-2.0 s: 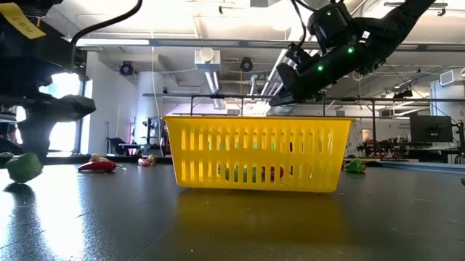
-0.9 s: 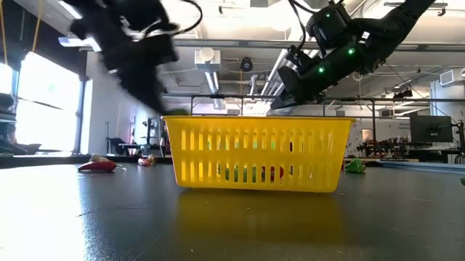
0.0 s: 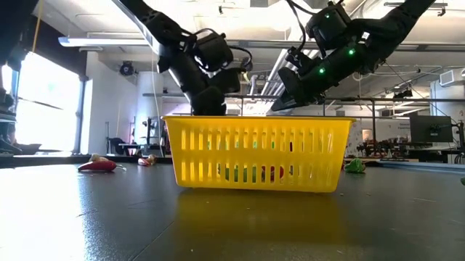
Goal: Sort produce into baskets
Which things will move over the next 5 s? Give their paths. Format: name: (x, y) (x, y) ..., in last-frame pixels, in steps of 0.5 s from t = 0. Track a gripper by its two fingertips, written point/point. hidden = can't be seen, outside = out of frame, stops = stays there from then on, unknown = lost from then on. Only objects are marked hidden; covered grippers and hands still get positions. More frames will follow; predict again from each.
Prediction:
left gripper: (214, 139)/(224, 135) (217, 138)/(237, 130) (245, 92)/(237, 95) (235, 86)/(226, 92) (237, 76)/(232, 80) (238, 76)/(234, 79) (238, 76)/(234, 80) (238, 76)/(234, 80) (231, 73)/(227, 76) (216, 67)/(213, 69) (209, 70)/(206, 73)
right gripper: (272, 110)/(272, 107) (276, 115)/(275, 112) (283, 109)/(281, 106) (347, 125)/(343, 120) (452, 118)/(446, 114) outside outside outside outside (303, 112)/(299, 109) (262, 121)/(259, 119)

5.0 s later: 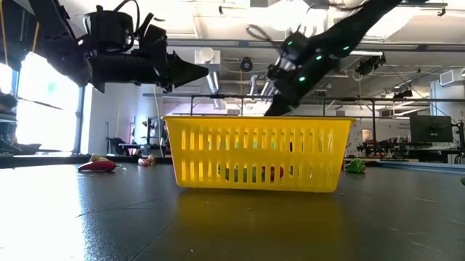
left gripper: (209, 70)/(206, 73) (207, 75)/(204, 77) (207, 78)/(204, 80) (203, 82)/(201, 84) (200, 87)/(197, 88) (197, 94)/(194, 96) (196, 97)/(193, 99) stops
right gripper: (262, 121)/(259, 119) (246, 133)/(243, 131) (247, 141)/(235, 138) (238, 132)/(229, 129) (229, 123)/(223, 121) (253, 119)/(249, 117) (320, 134)/(313, 130) (342, 160)/(332, 154) (339, 162)/(330, 156) (339, 167)/(331, 162) (338, 168)/(333, 165)

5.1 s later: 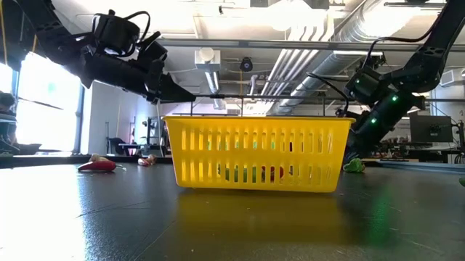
red chili pepper: hidden hidden (244, 110) (220, 107) (217, 131) (214, 155) (216, 174) (232, 174) (249, 175) (254, 175) (254, 175)
left gripper: (196, 98)/(193, 99) (196, 98)/(193, 99) (196, 98)/(193, 99) (196, 98)/(193, 99) (195, 101)/(192, 102) (194, 104)/(191, 106) (189, 109)/(187, 110) (172, 123)/(172, 122) (155, 136)/(156, 134) (146, 146)/(150, 142) (139, 158)/(147, 153)
right gripper: (338, 168)/(333, 165) (307, 123)/(304, 120) (251, 115)/(248, 110) (231, 112)/(227, 106) (244, 112)/(240, 106) (256, 111)/(252, 106) (268, 112)/(263, 107) (275, 115)/(272, 112) (283, 118)/(281, 116) (287, 120)/(285, 117) (292, 119)/(290, 117)

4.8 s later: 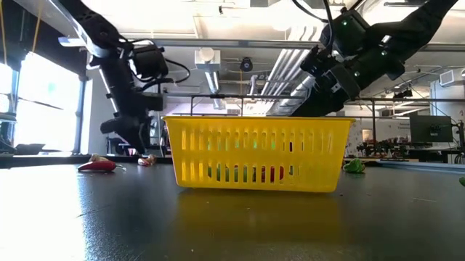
red chili pepper: (144, 162) (144, 162) (139, 161) (149, 143) (184, 106) (225, 83) (250, 105) (259, 153) (260, 175) stops
left gripper: (142, 154)/(148, 148) (136, 165)/(145, 160) (136, 164)/(144, 160) (149, 144)/(154, 141) (185, 103)/(184, 106) (231, 74)/(213, 94) (258, 90)/(223, 107) (210, 77)/(183, 77) outside outside outside
right gripper: (289, 120)/(287, 117) (296, 117)/(294, 116) (296, 117)/(294, 116) (291, 116)/(289, 114) (282, 112)/(280, 109) (279, 108)/(278, 105) (279, 107)/(277, 104) (279, 109)/(278, 106) (281, 112)/(279, 109) stops

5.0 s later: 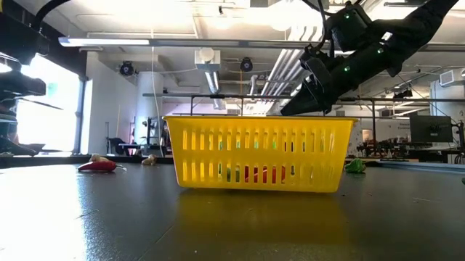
left gripper: outside outside outside (216, 114)/(219, 112) (220, 133)/(225, 130) (220, 133)/(232, 129) (236, 123)/(234, 121) (232, 93)/(227, 93) (219, 75)/(215, 77) (207, 74)/(203, 76) (194, 76)/(192, 78)
right gripper: (282, 115)/(280, 112) (282, 115)/(280, 112) (282, 115)/(280, 112) (282, 115)/(280, 112) (280, 111)/(278, 108) (280, 111)/(278, 108) (280, 111)/(278, 108) (299, 121)/(296, 118) (348, 145)/(345, 141) (361, 156)/(358, 152) (364, 163)/(360, 158)

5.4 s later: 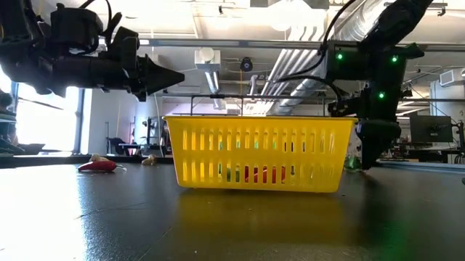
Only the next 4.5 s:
leafy green sprout: (355, 164) (275, 109) hidden hidden hidden hidden hidden hidden hidden hidden
right gripper: (365, 169)/(362, 163) (280, 117)/(277, 111) (268, 128)/(264, 124) (264, 126)/(260, 123) (260, 124)/(256, 121) (256, 123)/(251, 120) (265, 114)/(261, 110) (271, 109)/(267, 104) outside outside

